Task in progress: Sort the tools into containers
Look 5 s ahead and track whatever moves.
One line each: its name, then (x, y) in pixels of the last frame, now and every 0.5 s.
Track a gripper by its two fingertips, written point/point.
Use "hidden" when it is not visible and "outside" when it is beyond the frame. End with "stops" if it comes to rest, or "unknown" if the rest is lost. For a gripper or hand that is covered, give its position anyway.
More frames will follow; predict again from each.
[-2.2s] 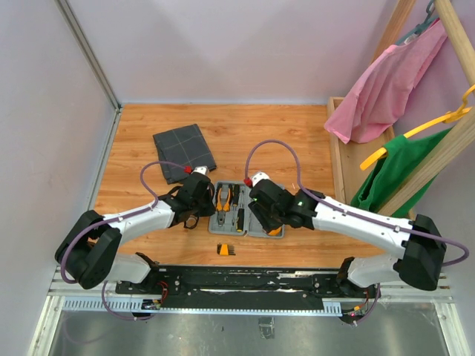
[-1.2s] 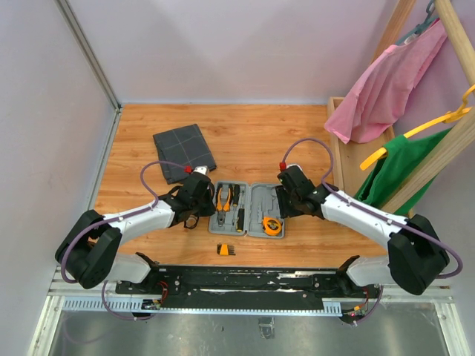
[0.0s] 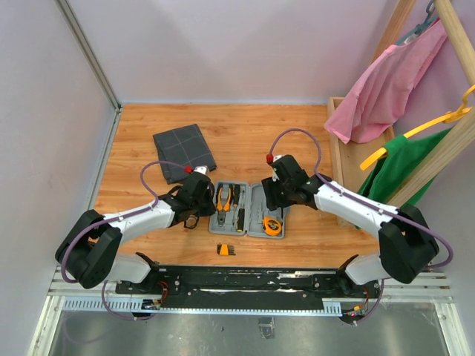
robot's right gripper: (268, 205)/(281, 201) (265, 217)/(275, 212) (264, 229)/(272, 223) (266, 228)/(272, 222) (260, 224)/(270, 214) (269, 226)/(277, 220) (270, 231)/(276, 226) (271, 230)/(276, 226) (271, 231)/(276, 227) (272, 232)/(274, 230) (269, 223)/(276, 218)

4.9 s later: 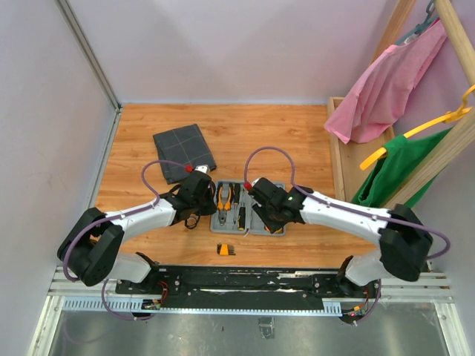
grey tool case: (248, 208) (253, 211) (259, 211) stops
orange tape measure: (273, 225) (278, 227) (284, 226) (284, 223) stops
orange-handled pliers: (223, 204) (227, 208) (232, 209) (233, 205) stops
robot's left gripper: (214, 208)/(216, 208) (218, 213)/(220, 213) (224, 215)/(225, 214) (220, 208)/(225, 206) (204, 200)/(219, 196) (183, 216)/(205, 212) (183, 226)/(202, 223) (188, 222)/(198, 220) (217, 196)/(227, 197) (256, 198)/(265, 201) (257, 195)/(265, 199)
robot's right gripper: (270, 227)/(276, 222) (276, 213)/(294, 206) (283, 211)/(307, 207) (282, 210)/(309, 206) (281, 211)/(308, 206) (275, 217)/(301, 209) (272, 219)/(297, 211) (271, 220)/(296, 211) (280, 212)/(307, 207) (288, 211)/(312, 206) (270, 219)/(287, 195)

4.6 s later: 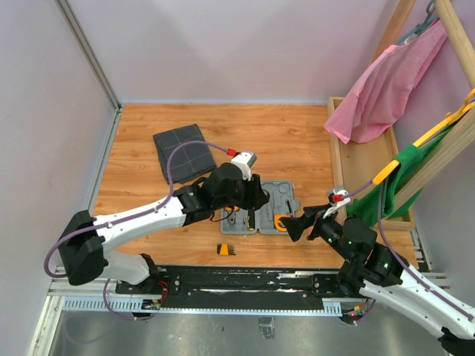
black tape roll: (264, 196) (259, 193) (259, 193) (259, 194) (262, 196) (270, 192) hidden hidden (286, 188) stops
green garment on yellow hanger: (408, 171) (407, 171) (407, 169) (407, 168) (407, 168) (407, 168) (407, 168) (407, 168) (407, 168) (405, 166) (403, 163)
robot's left gripper: (259, 196)/(268, 199) (257, 195)/(263, 198) (256, 194)/(260, 198) (258, 195)/(261, 200) (258, 196)/(262, 202) (245, 186)/(258, 191) (215, 186)/(234, 183) (206, 186)/(226, 185) stops
robot's right gripper: (282, 217)/(303, 207) (267, 219)/(283, 191) (260, 210)/(272, 175) (255, 211)/(260, 185) (256, 205)/(259, 188) (264, 194)/(270, 180) (271, 193)/(280, 184) (277, 189)/(287, 184) (280, 188)/(291, 185) stops

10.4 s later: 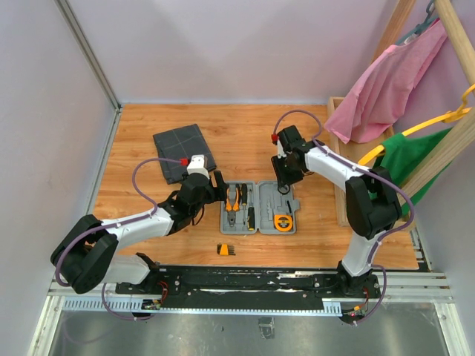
robot's left gripper: (206, 185)/(226, 184) (206, 185)/(226, 184) (207, 185)/(226, 184) (207, 185)/(226, 184) (207, 185)/(226, 184) (207, 185)/(226, 184) (204, 184)/(224, 183) (211, 206)/(231, 207) (211, 235)/(228, 237) (215, 244)/(226, 247) (220, 246)/(225, 247)
robot's right gripper: (279, 186)/(287, 184) (279, 189)/(287, 187) (280, 189)/(288, 187) (280, 190)/(288, 188) (280, 192)/(287, 190) (279, 190)/(286, 188) (278, 192)/(287, 189) (275, 213)/(287, 210) (274, 216)/(285, 212) stops

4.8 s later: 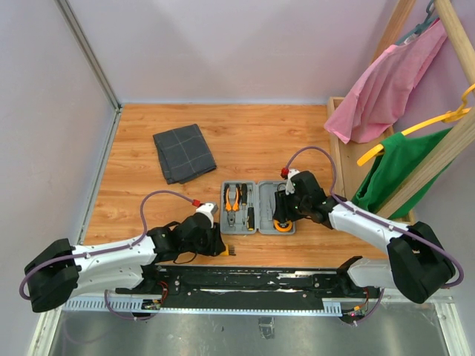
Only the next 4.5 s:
hex key set in orange holder: (226, 250) (230, 249) (234, 242) (241, 233) (242, 232) (248, 226) (253, 219) (257, 214) stops
robot's left gripper: (218, 246)/(225, 248) (223, 246)/(224, 246) (225, 241)/(225, 241) (234, 229)/(234, 229) (236, 229)/(236, 229) (233, 223)/(241, 228) (238, 207)/(249, 216) (252, 203)/(257, 213) (255, 210)/(256, 214) (255, 210)/(256, 211)
robot's right gripper: (274, 217)/(284, 213) (273, 218)/(284, 214) (270, 211)/(283, 204) (245, 235)/(252, 223) (239, 242)/(242, 234) (241, 233)/(241, 232) (251, 221)/(252, 219) (254, 218)/(254, 216) stops

